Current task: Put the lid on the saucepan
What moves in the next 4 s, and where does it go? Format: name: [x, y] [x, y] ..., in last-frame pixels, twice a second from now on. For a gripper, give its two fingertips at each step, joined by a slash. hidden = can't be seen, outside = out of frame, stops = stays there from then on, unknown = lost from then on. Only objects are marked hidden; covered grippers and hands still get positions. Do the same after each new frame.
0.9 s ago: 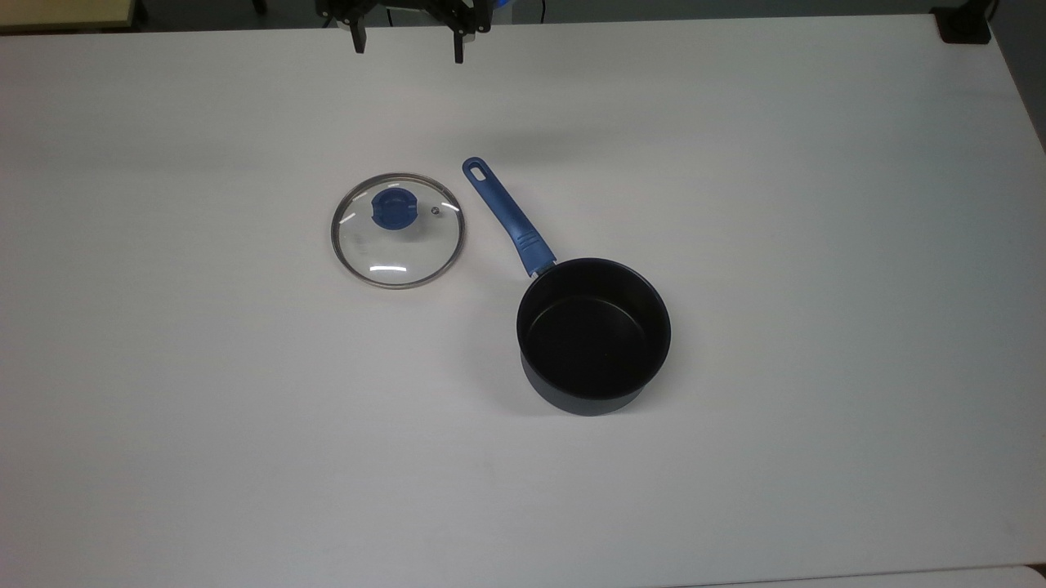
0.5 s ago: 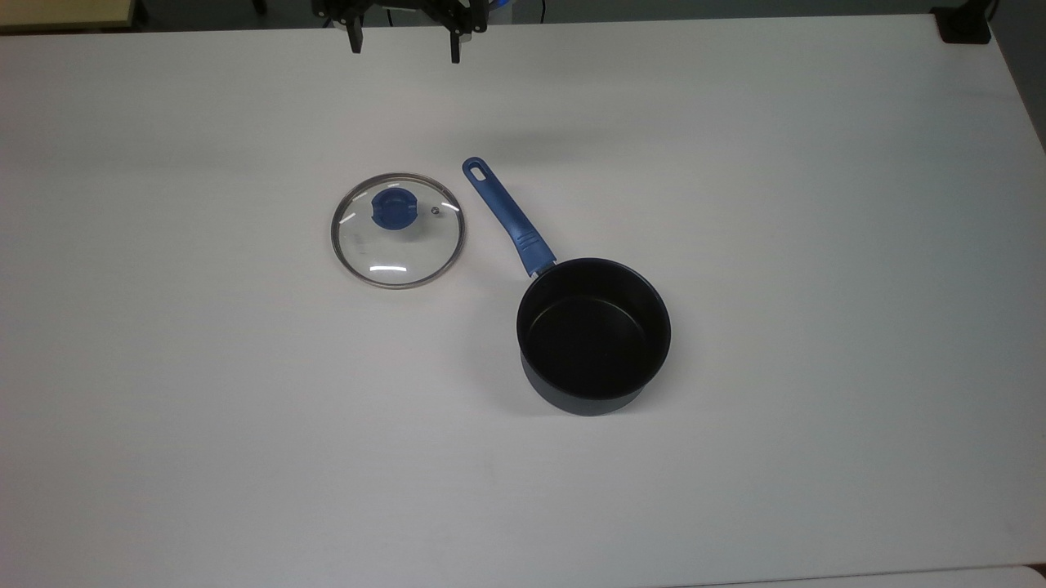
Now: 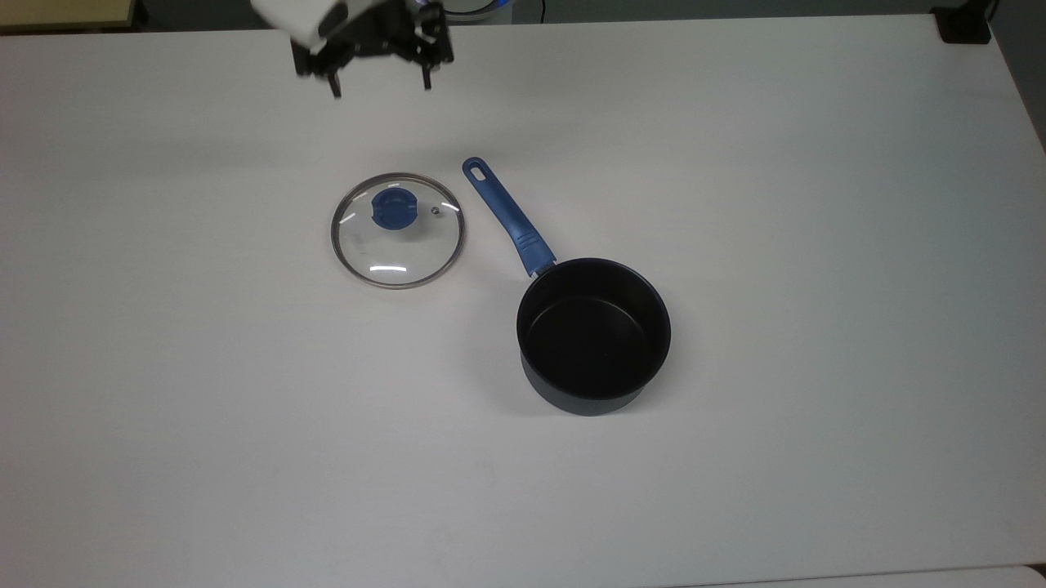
glass lid with blue knob: [397, 229] [397, 229] [395, 231] [406, 244] [493, 270] [573, 308] [594, 321] stops
gripper: [344, 105]/[424, 95] [358, 192]/[427, 180] [373, 225]/[424, 217] [360, 235]/[407, 229] [422, 245]/[476, 243] [567, 296]/[619, 291] [575, 302]/[626, 296] [569, 305]/[629, 299] [522, 255]/[603, 253]

